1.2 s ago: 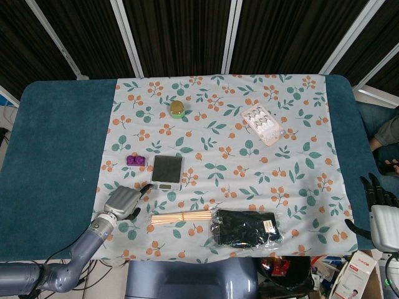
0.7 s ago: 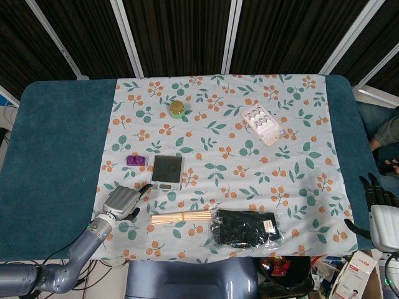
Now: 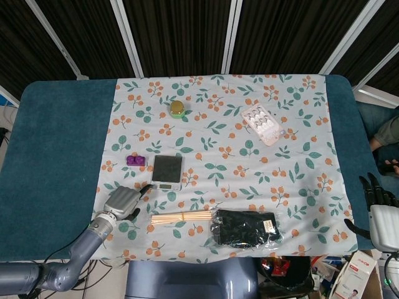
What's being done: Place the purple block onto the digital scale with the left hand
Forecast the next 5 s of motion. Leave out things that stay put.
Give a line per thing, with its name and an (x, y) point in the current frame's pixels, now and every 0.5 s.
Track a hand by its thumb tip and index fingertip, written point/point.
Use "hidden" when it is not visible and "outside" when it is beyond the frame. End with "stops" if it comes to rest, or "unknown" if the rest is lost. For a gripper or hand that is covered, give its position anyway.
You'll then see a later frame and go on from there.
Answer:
purple block: (136, 161) (136, 161) (136, 161) (136, 161) (136, 161) (136, 161) (136, 161) (136, 161) (136, 161) (146, 162) (160, 165)
left robot hand: (139, 209)/(153, 185) (140, 209)/(155, 186) (142, 209)/(156, 185) (142, 209)/(156, 186) (138, 196)/(148, 168) (132, 174)/(136, 138) (130, 170)/(135, 137) (133, 169)/(139, 142) (135, 168)/(141, 146) (145, 171)/(152, 150) (159, 174)/(166, 154)

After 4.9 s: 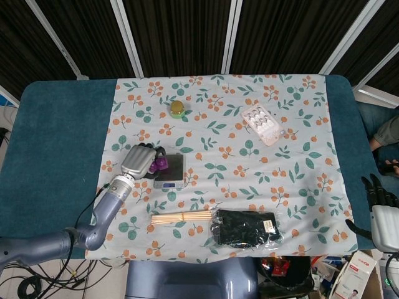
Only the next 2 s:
purple block: (158, 164) (168, 168) stops
left robot hand: (157, 174)/(164, 153) (166, 176)/(173, 156) (166, 183)/(180, 151) (128, 174)/(135, 136) (49, 196)/(41, 156)

